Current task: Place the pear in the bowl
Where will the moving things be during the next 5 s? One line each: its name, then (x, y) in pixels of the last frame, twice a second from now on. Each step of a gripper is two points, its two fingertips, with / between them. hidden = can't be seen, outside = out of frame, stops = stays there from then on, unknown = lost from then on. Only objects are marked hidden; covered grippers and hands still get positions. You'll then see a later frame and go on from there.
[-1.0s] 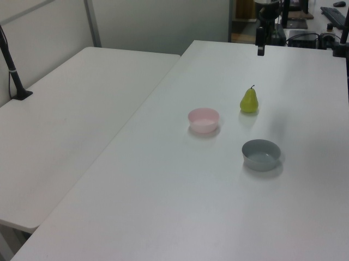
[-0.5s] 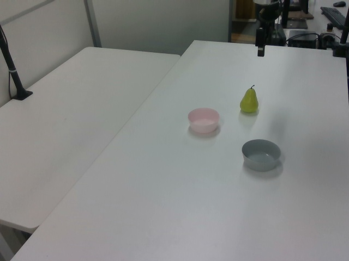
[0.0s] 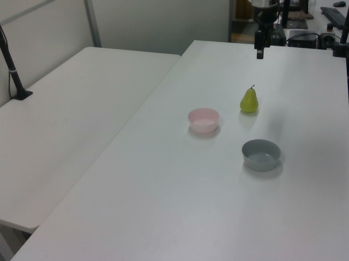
green pear: (249, 102) (249, 102) (249, 102) (249, 102) (247, 89) (241, 74) (226, 80) (209, 97) (203, 111) (201, 116) (201, 116)
gripper: (267, 48)/(260, 59) (260, 76)/(257, 89) (252, 90)/(251, 103) (250, 97)/(249, 110) (246, 87)/(245, 99) (245, 67)/(244, 78) (230, 77)/(227, 87) (209, 93)/(203, 104) (207, 111)/(202, 123) (204, 103)/(197, 116) (223, 67)/(214, 78)

